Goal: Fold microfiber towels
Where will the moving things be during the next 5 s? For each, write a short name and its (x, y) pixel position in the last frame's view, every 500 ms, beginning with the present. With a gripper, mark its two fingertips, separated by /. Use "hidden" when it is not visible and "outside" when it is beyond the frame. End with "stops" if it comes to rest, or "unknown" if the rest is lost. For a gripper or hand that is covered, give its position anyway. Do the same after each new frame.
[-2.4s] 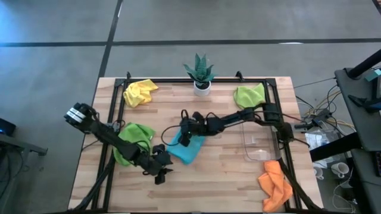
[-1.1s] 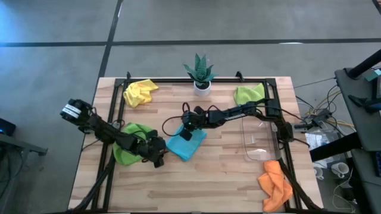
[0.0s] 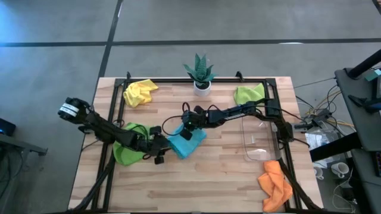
robot's right gripper: (185, 123)/(185, 122) (185, 123)/(186, 122) (185, 125)/(185, 124) (187, 121)/(188, 120) (186, 120)/(187, 119) (184, 130)/(184, 129) (186, 122)/(187, 121) (184, 124)/(184, 123) (180, 135)/(180, 134) (179, 137)/(179, 136) (175, 145)/(175, 144)

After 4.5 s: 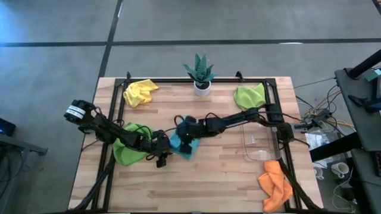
blue microfiber towel: (185, 137) (185, 137) (186, 137) (188, 150) (188, 153) (187, 153) (187, 153) (187, 153) (184, 155) (181, 158) (183, 149)
robot's left gripper: (171, 148)/(172, 153) (171, 148)/(172, 153) (171, 148)/(172, 153) (171, 148)/(172, 153) (169, 150)/(169, 155) (166, 147)/(165, 152) (170, 142)/(168, 147) (171, 147)/(171, 147) (165, 153)/(165, 154) (165, 159)/(165, 159) (171, 152)/(171, 152)
robot's right gripper: (179, 137)/(179, 136) (175, 145)/(175, 144) (175, 142)/(176, 141) (176, 156)/(176, 155) (173, 152)/(173, 151) (179, 150)/(180, 148) (182, 149)/(183, 146) (184, 149)/(184, 146) (185, 150)/(186, 147) (185, 148)/(186, 145) (192, 137)/(192, 135)

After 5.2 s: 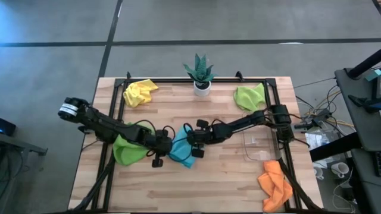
blue microfiber towel: (184, 146) (185, 146) (185, 146) (185, 146) (183, 152) (182, 155) (180, 154) (176, 148) (177, 142) stops
robot's left gripper: (170, 154)/(170, 154) (166, 152)/(166, 156) (159, 153)/(159, 159) (165, 151)/(166, 158) (165, 150)/(166, 157) (160, 152)/(160, 158) (164, 145)/(165, 152) (151, 142)/(153, 148) (155, 135)/(157, 142) (156, 135)/(161, 138) (162, 137)/(167, 140)
robot's right gripper: (193, 140)/(193, 137) (185, 157)/(185, 154) (174, 156)/(175, 153) (173, 166)/(173, 163) (171, 167)/(171, 164) (174, 157)/(174, 154) (182, 133)/(183, 132) (179, 133)/(179, 133) (185, 123)/(186, 123) (193, 123)/(193, 122) (194, 129)/(194, 128)

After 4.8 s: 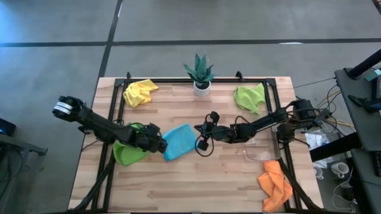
blue microfiber towel: (178, 142) (178, 142) (179, 142) (176, 141) (174, 141) (171, 142) (167, 143) (164, 143) (167, 143) (169, 141) (172, 138)
robot's left gripper: (161, 137)/(166, 141) (159, 139)/(165, 141) (163, 143)/(168, 145) (161, 140)/(165, 142) (166, 136)/(166, 136) (157, 137)/(157, 137) (152, 142)/(152, 142) (148, 141)/(149, 142) (149, 137)/(153, 141) (144, 130)/(148, 134) (155, 129)/(158, 133)
robot's right gripper: (194, 127)/(194, 127) (194, 130)/(195, 129) (195, 130)/(195, 129) (195, 130)/(195, 129) (195, 130)/(195, 130) (194, 133)/(195, 132) (182, 142)/(182, 141) (177, 144)/(178, 141) (179, 141)/(179, 138) (181, 146)/(181, 144) (179, 133)/(180, 130)

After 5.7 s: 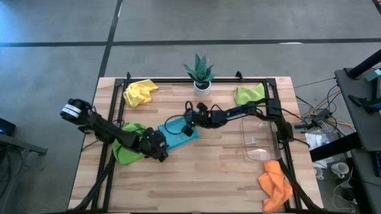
blue microfiber towel: (177, 133) (177, 140) (177, 145) (179, 143) (186, 138) (193, 133) stops
green microfiber towel: (132, 143) (132, 143) (132, 143) (132, 143) (132, 143) (132, 143) (131, 143) (131, 143) (143, 146) (164, 150) (180, 153)
robot's left gripper: (165, 141)/(168, 145) (165, 148)/(167, 153) (163, 155)/(165, 160) (164, 152)/(167, 159) (157, 147)/(159, 158) (138, 136)/(144, 146) (147, 121)/(151, 131) (141, 126)/(143, 134) (150, 130)/(150, 131) (163, 140)/(163, 140) (171, 134)/(171, 134)
robot's right gripper: (186, 118)/(186, 118) (188, 129)/(188, 129) (187, 128)/(188, 125) (179, 148)/(179, 142) (180, 143)/(182, 137) (192, 130)/(195, 124) (191, 135)/(192, 129) (191, 136)/(193, 130) (189, 136)/(191, 130) (186, 141)/(187, 134) (176, 144)/(177, 135)

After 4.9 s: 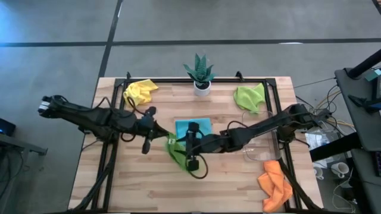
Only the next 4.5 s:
green microfiber towel: (180, 153) (179, 152) (177, 152) (177, 152) (177, 151) (181, 148) (185, 149) (193, 144) (197, 157) (202, 159)
robot's left gripper: (169, 133)/(169, 133) (175, 133)/(175, 133) (176, 133)/(176, 133) (177, 132)/(177, 132) (177, 133)/(177, 134) (179, 124)/(181, 131) (187, 130)/(187, 137) (171, 114)/(172, 121) (187, 141)/(187, 148) (191, 151)/(191, 157)
robot's right gripper: (174, 149)/(175, 141) (181, 146)/(182, 136) (179, 144)/(181, 134) (179, 137)/(182, 129) (180, 130)/(180, 130) (186, 130)/(186, 130) (193, 130)/(193, 130) (192, 123)/(192, 123) (223, 151)/(223, 151) (226, 151)/(226, 151)

